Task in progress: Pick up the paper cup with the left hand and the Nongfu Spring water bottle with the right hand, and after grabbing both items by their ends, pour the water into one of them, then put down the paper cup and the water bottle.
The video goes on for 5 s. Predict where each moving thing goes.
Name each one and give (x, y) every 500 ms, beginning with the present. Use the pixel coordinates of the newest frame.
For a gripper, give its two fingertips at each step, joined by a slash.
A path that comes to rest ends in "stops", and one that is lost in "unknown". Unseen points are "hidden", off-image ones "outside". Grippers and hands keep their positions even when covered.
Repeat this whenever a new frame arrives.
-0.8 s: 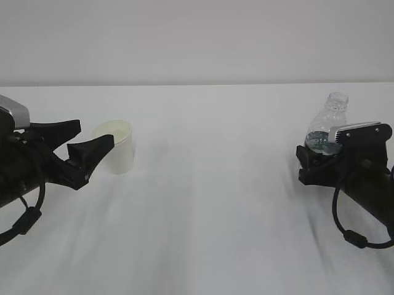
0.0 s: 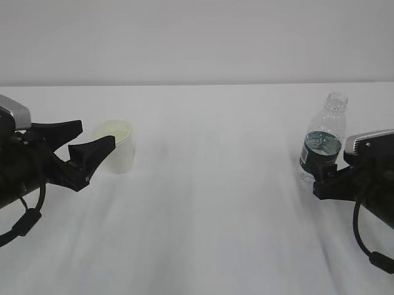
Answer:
robot's left gripper: (85, 128)/(112, 141) (86, 123)/(115, 137) (42, 57)/(76, 65) outside/(15, 37) outside outside stops
robot's right gripper: (311, 162)/(342, 155) (333, 159)/(370, 151) (376, 119)/outside outside outside outside outside stops

